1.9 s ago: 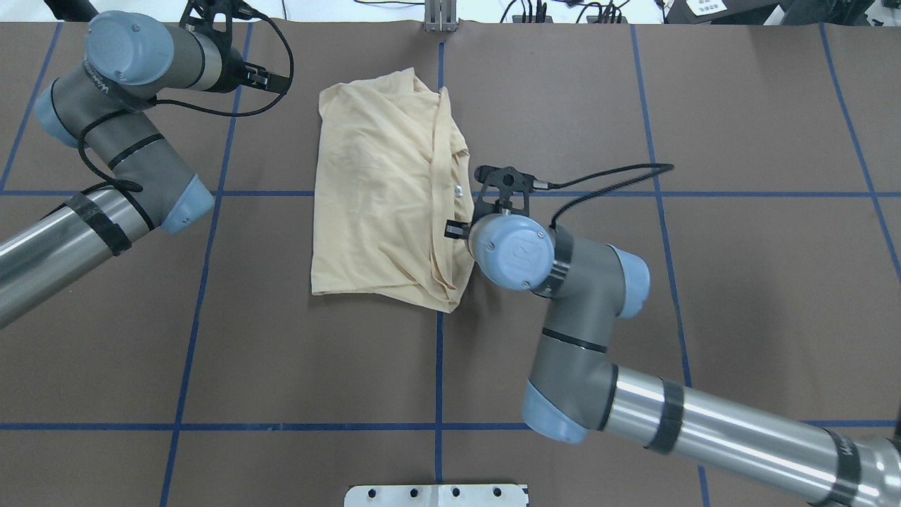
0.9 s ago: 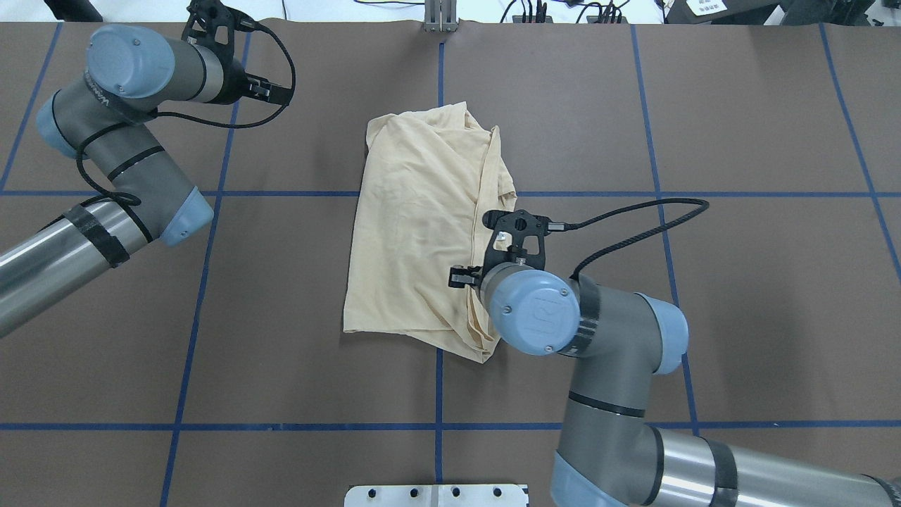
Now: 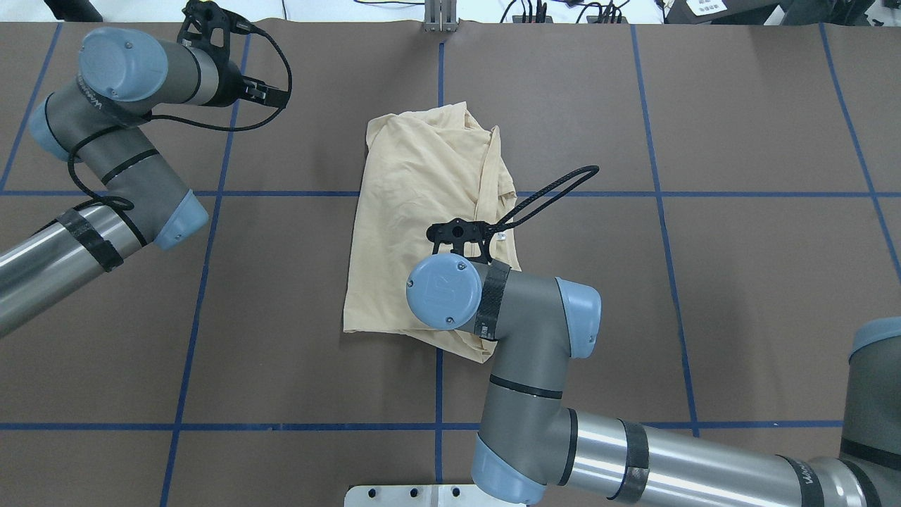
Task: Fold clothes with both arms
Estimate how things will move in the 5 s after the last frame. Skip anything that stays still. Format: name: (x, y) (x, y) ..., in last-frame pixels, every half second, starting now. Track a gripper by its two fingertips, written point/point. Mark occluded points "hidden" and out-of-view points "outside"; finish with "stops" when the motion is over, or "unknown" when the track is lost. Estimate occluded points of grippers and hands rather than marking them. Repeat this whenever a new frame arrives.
robot's left gripper: (239, 80)/(284, 97) (239, 81)/(284, 97) (241, 84)/(286, 100) (242, 84)/(287, 101) (243, 86)/(288, 102) (245, 89)/(290, 105) (247, 91)/(292, 108) (249, 93)/(293, 109) stops
robot's right gripper: (447, 301)/(499, 299) (457, 300)/(508, 294) (464, 293)/(515, 285) (464, 303)/(515, 294) (472, 308)/(522, 299) (509, 309)/(560, 298) (541, 307)/(594, 295) (486, 265)/(540, 256) (484, 258)/(534, 250) (500, 263)/(550, 254) (540, 249)/(591, 239)

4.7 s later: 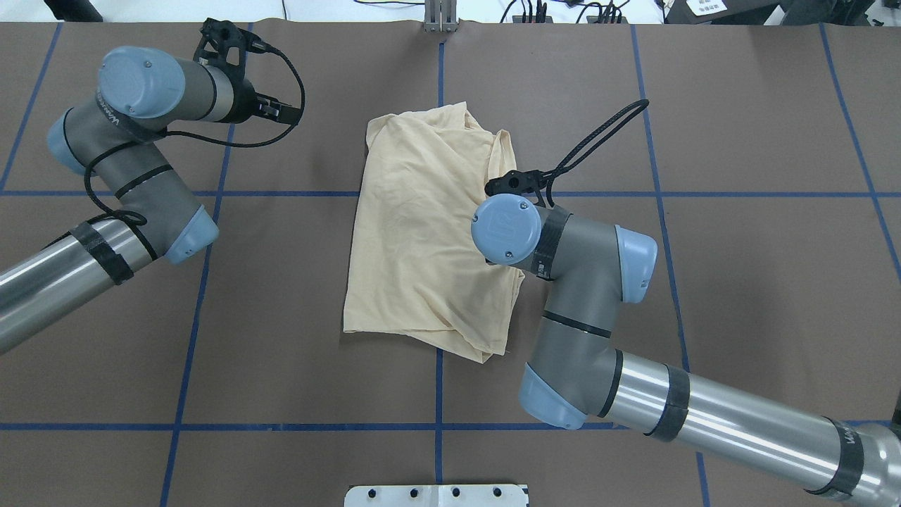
robot's left gripper: (252, 97)/(296, 114) (255, 97)/(299, 114) (281, 149)/(325, 161) (293, 256)/(338, 262) (318, 302)/(364, 305) (344, 318)/(364, 320) (344, 320)/(364, 322) (345, 325)/(364, 326) (345, 329)/(364, 330) (356, 329)/(357, 329) (356, 328)/(357, 328)
robot's right gripper: (514, 257)/(564, 248) (551, 243)/(604, 233) (525, 240)/(581, 237) (521, 259)/(574, 265) (519, 264)/(573, 271) (518, 265)/(572, 272) (518, 265)/(571, 272) (518, 266)/(571, 272) (517, 267)/(571, 274) (513, 274)/(567, 281) (500, 294)/(549, 305)

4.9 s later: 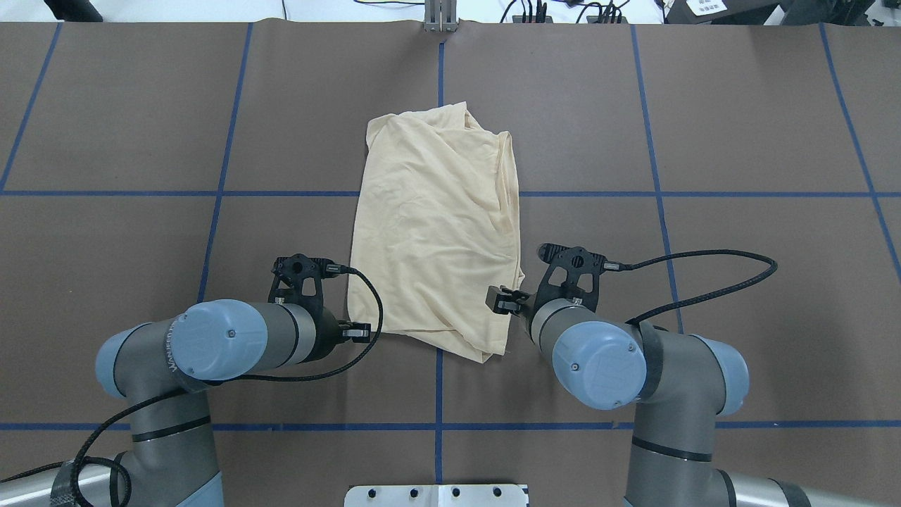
cream shirt: (435, 232) (435, 232) (435, 232) (435, 232) (435, 232) (435, 232) (435, 232) (435, 232) (436, 234) (442, 272) (444, 292)
robot's left gripper: (356, 328)/(357, 328) (357, 329)/(358, 330) (358, 332)/(359, 332) (358, 333)/(359, 334) (358, 335)/(359, 335) (359, 335)/(360, 335) (359, 335)/(360, 335) (359, 335)/(360, 335) (363, 334)/(364, 334) (375, 370)/(376, 370) (371, 409)/(372, 409)
robot's right gripper: (503, 292)/(553, 302) (501, 295)/(534, 302) (486, 285)/(513, 290) (494, 282)/(521, 286) (497, 284)/(521, 287) (500, 286)/(520, 288) (502, 286)/(523, 288) (510, 286)/(517, 287) (510, 284)/(511, 284) (522, 306)/(523, 306) (539, 325)/(540, 325)

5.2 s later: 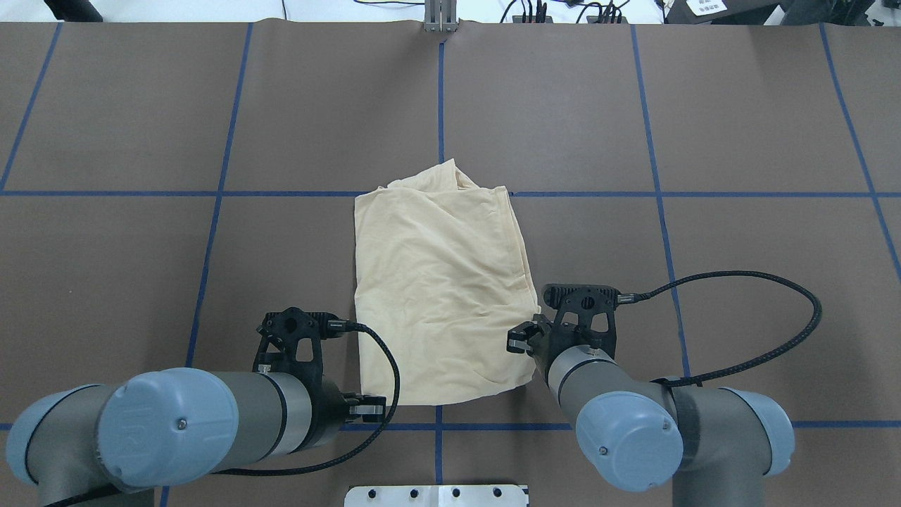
cream shirt: (443, 292) (440, 267) (434, 246) (428, 228) (424, 217) (422, 213) stops
robot's left gripper: (369, 401)/(370, 401) (367, 337)/(368, 337) (352, 244)/(353, 244) (354, 170)/(355, 170) (337, 153)/(341, 154) (263, 129)/(302, 149) (209, 117)/(251, 144) (199, 115)/(241, 143) stops
robot's right gripper: (537, 319)/(537, 319) (527, 275)/(528, 275) (518, 231)/(519, 231) (514, 217)/(515, 217) (505, 213)/(515, 213) (447, 203)/(497, 205) (370, 219)/(420, 231) (379, 222)/(416, 232) (394, 219)/(426, 227) (401, 204)/(432, 211) (434, 158)/(463, 158)

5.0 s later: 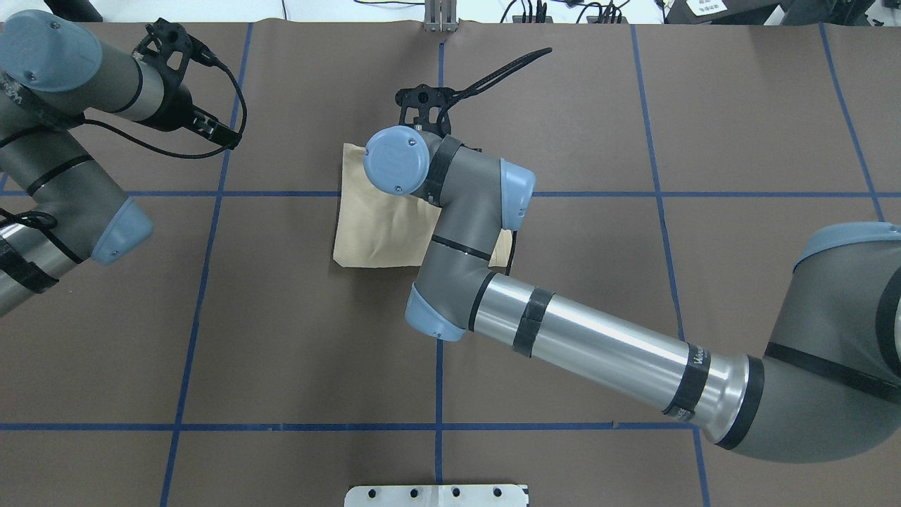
robot's left gripper: (196, 113)/(238, 140) (195, 113)/(237, 140) (187, 114)/(230, 142) (107, 130)/(156, 162) outside outside outside outside outside outside outside
robot's right gripper: (435, 156)/(463, 155) (433, 112)/(462, 111) (435, 139)/(487, 139) (576, 148)/(634, 142) (786, 159)/(843, 142) outside outside outside outside outside outside

